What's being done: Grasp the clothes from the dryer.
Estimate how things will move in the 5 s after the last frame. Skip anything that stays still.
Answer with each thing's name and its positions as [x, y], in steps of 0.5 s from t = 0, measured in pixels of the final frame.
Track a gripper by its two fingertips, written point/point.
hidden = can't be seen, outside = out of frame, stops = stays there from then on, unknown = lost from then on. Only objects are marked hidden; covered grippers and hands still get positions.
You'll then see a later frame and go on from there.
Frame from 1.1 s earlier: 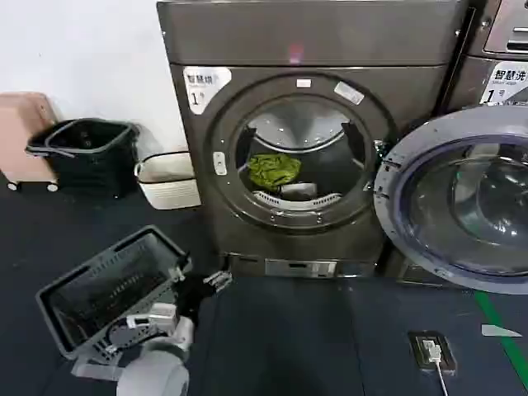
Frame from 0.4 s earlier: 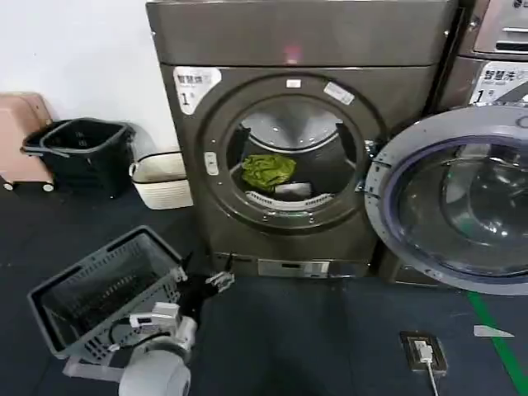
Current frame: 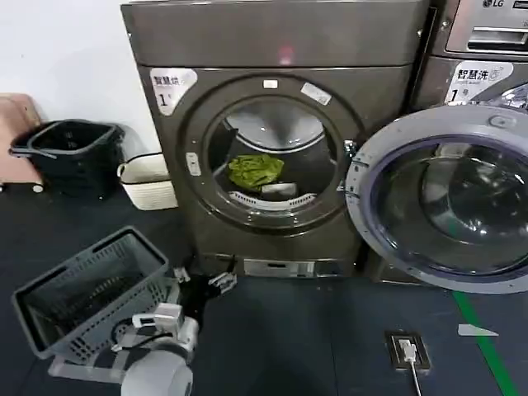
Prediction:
white cloth: [279, 192] [266, 192] [257, 191] [257, 199] [257, 207] [256, 218] [255, 231] [254, 238] stops
robot's left gripper: [195, 250]/[226, 252] [196, 250]/[227, 253] [196, 248]/[227, 251] [194, 243]/[226, 246] [195, 243]/[226, 246] [195, 243]/[227, 246] [195, 242]/[227, 246] [196, 243]/[228, 246] [196, 226]/[227, 229] [210, 185]/[237, 187] [232, 165]/[255, 172]

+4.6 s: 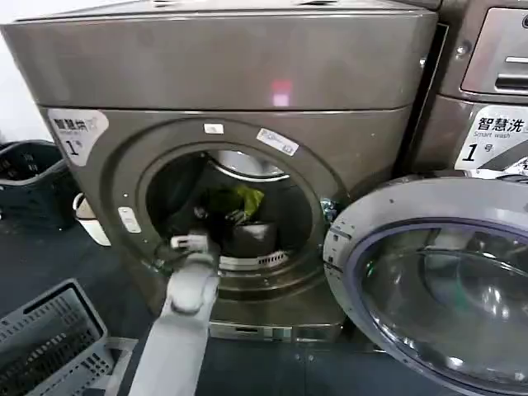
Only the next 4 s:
white cloth: [254, 240] [254, 240] [254, 240] [254, 240] [255, 239] [261, 226] [265, 192] [249, 194] [246, 193]
robot's left gripper: [212, 177]/[238, 179] [245, 166]/[265, 177] [250, 195]/[253, 217] [229, 214]/[228, 235] [231, 241]/[231, 241] [251, 213]/[251, 213] [255, 164]/[255, 164] [231, 161]/[231, 161] [225, 163]/[225, 163]

